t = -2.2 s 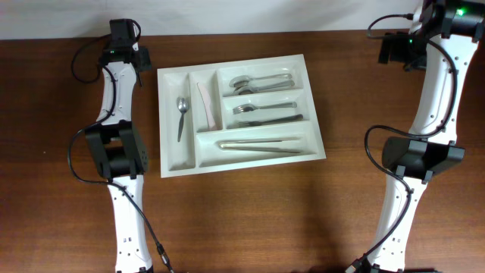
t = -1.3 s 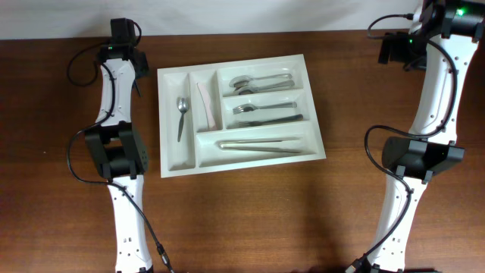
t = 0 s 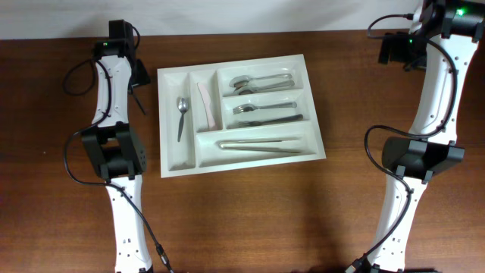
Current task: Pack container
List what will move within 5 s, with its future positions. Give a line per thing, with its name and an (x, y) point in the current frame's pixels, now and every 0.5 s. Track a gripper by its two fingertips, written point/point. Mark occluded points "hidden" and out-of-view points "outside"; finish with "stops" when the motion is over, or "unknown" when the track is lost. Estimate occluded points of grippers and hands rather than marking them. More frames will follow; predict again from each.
small metal spoon: (134, 96) (135, 93) (135, 93) (135, 94) (132, 94) (136, 92) (152, 94) (168, 96) (179, 104) (186, 116) (189, 122)
robot's left gripper: (120, 90)/(141, 84) (131, 83)/(138, 81) (131, 84)/(138, 82) (131, 85)/(138, 83) (129, 82)/(135, 80) (129, 87)/(136, 86) (159, 78)/(166, 77) (167, 80)/(175, 78) (181, 94)/(188, 92) (181, 102)/(188, 100) (172, 101)/(198, 94)

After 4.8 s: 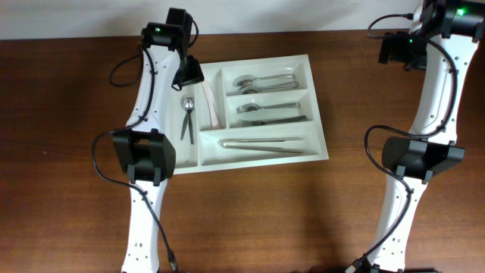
robot's left gripper: (169, 92)/(194, 85) (173, 103)/(198, 97) (163, 84)/(194, 74) (143, 75)/(179, 67) (82, 56)/(125, 42) (42, 73)/(83, 52) (45, 73)/(85, 52) (46, 71)/(87, 50) (62, 22)/(102, 1) (58, 32)/(100, 10) (58, 88)/(100, 65)

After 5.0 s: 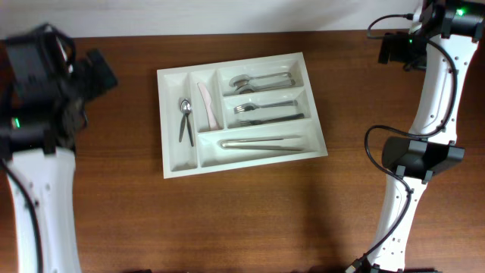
robot's left gripper: (58, 88)/(100, 65) (71, 147)/(113, 127) (102, 180)/(146, 176) (119, 196)/(160, 195) (126, 210)/(165, 211) stops
robot's right gripper: (383, 59)/(420, 66) (383, 59)/(420, 66) (383, 59)/(420, 66) (383, 59)/(420, 66) (383, 59)/(420, 66) (383, 59)/(420, 66) (383, 59)/(420, 66) (384, 59)/(422, 66) (409, 33)/(456, 43) (390, 77)/(440, 81) (347, 159)/(388, 156)

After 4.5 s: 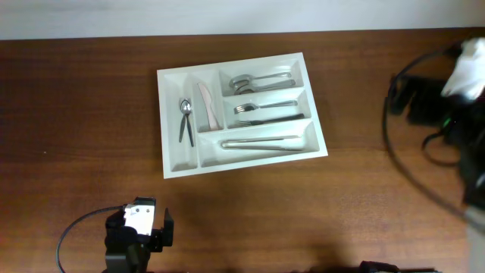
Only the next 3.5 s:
robot's right gripper: (390, 77)/(440, 81) (347, 159)/(388, 156) (339, 182)/(376, 180) (340, 183)/(378, 180) (335, 201)/(372, 196) stops

